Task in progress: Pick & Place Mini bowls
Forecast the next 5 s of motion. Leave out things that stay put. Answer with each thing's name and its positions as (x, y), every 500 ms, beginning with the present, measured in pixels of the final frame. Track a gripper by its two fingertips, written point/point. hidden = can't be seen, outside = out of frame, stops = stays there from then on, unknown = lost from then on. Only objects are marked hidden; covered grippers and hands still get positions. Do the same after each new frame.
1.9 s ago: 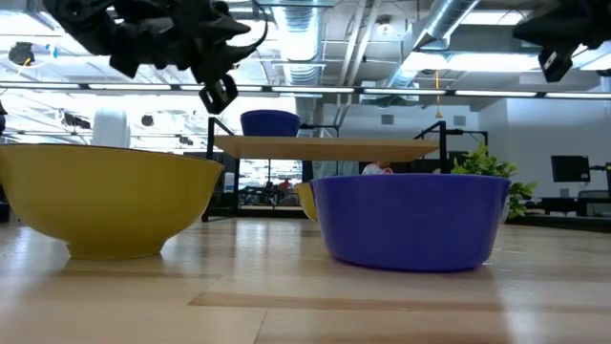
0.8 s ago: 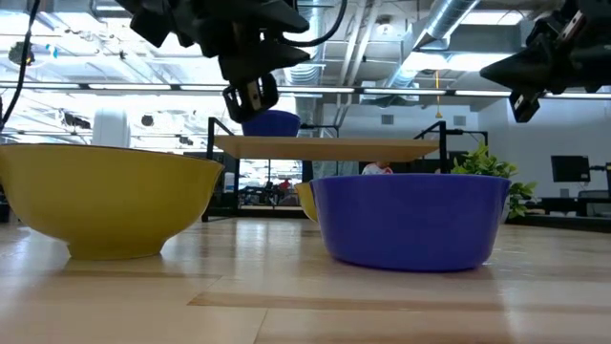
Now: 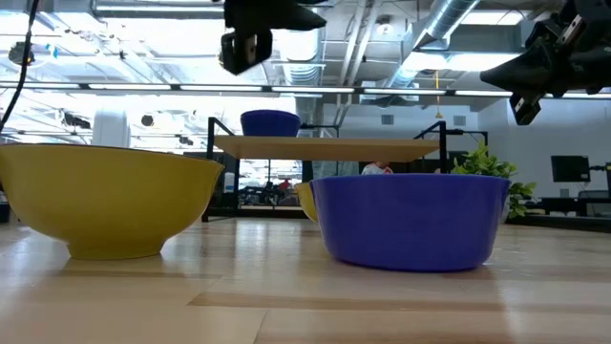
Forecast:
purple bowl: (411, 222) (411, 222) (411, 222) (411, 222) (411, 222) (411, 222) (411, 222) (411, 222) (411, 222) (411, 222) (412, 197)
robot's left gripper: outside outside (367, 75)/(384, 53) (335, 91)/(354, 70) (337, 91)/(355, 70) (331, 93)/(362, 58) (333, 91)/(368, 46) (319, 113)/(353, 73) (317, 125)/(352, 86) (329, 157)/(366, 122) (344, 159)/(367, 139)

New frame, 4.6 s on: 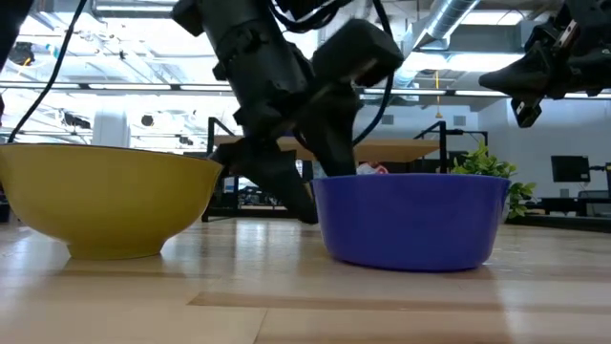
purple bowl: (411, 222) (412, 193) (413, 165) hidden hidden hidden (285, 10) (277, 70) (271, 88) (267, 101) (268, 105)
robot's left gripper: (331, 163)/(368, 129) (346, 157)/(364, 141) (358, 127)/(359, 126) outside outside outside (266, 24)/(266, 24) (260, 77)/(260, 77) (256, 97)/(256, 97) (253, 110)/(253, 110) (254, 110)/(254, 109)

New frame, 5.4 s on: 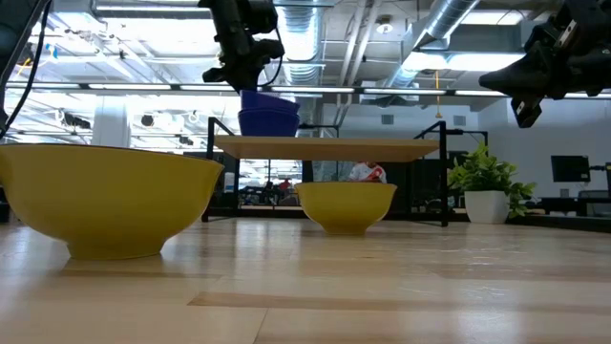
robot's left gripper: (255, 108)/(256, 107) (252, 110)/(260, 106) (249, 85)/(261, 75) (253, 109)/(260, 102) (263, 72)/(268, 64) (247, 27)/(251, 14) outside (103, 8)/outside outside outside outside

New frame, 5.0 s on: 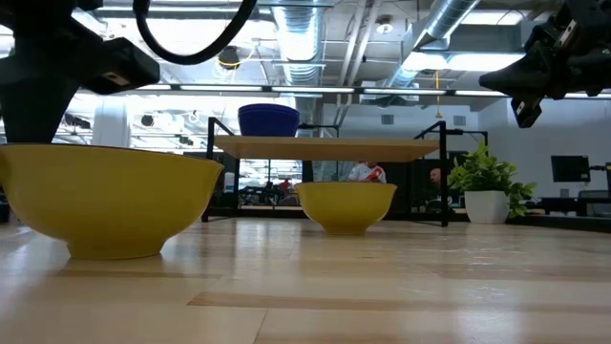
yellow bowl: (109, 199) (113, 199) (117, 198) (132, 188) (259, 147) (281, 131) (304, 115) (318, 103) (322, 100) (332, 96) (340, 94)
robot's left gripper: outside outside outside (38, 113)/(33, 113) (198, 85)/(196, 86) (278, 78)/(277, 78) (287, 78)/(286, 79) (289, 76)/(288, 76) (295, 73)/(294, 74) (310, 65)/(310, 65) (329, 59)/(329, 59)
robot's right gripper: (479, 82)/(479, 82) (479, 82)/(479, 82) (479, 82)/(479, 82) (479, 81)/(479, 81) (484, 27)/(484, 27) (437, 15)/(437, 15) (378, 34)/(377, 42) (355, 55)/(356, 70) (347, 51)/(350, 67) (353, 63)/(356, 77) (353, 65)/(357, 78)

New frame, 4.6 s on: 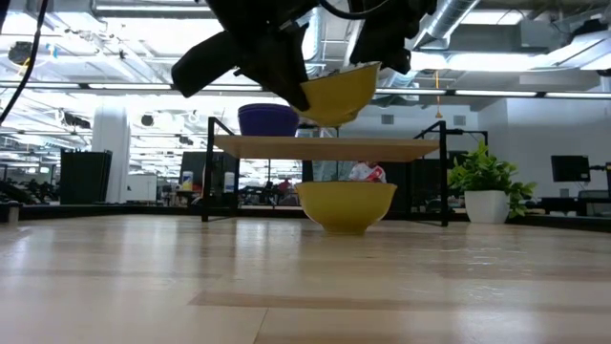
yellow bowl: (334, 95) (341, 94) (348, 93) (355, 93) (376, 94) (384, 94) (378, 85) (371, 79) (367, 101) (364, 116) (364, 123)
robot's left gripper: (312, 66)/(311, 67) (330, 58)/(329, 59) (332, 58)/(332, 59) (342, 51)/(340, 53) (353, 25)/(351, 32) outside outside outside outside stops
robot's right gripper: (353, 62)/(356, 76) (355, 68)/(358, 80) (350, 102)/(351, 106) (351, 96)/(351, 97) (370, 103)/(370, 103) (387, 110)/(387, 110) (366, 75)/(366, 75) (366, 87)/(366, 87) (361, 121)/(361, 121) (361, 126)/(361, 126) (360, 132)/(360, 133)

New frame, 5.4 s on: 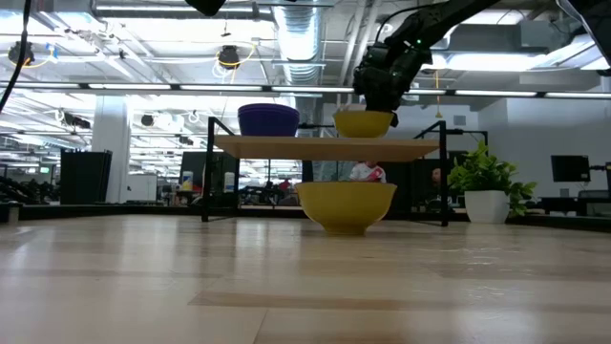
robot's left gripper: outside outside outside outside outside (269, 10)/outside (215, 16)/outside (201, 40)/(198, 23) (185, 26)/(181, 9) (164, 28)/(157, 11) (154, 38)/(146, 21)
robot's right gripper: (359, 132)/(359, 132) (359, 130)/(360, 134) (362, 133)/(365, 138) (364, 116)/(368, 122) (384, 88)/(385, 96) (397, 33)/(396, 42) outside/(415, 3) outside outside outside outside

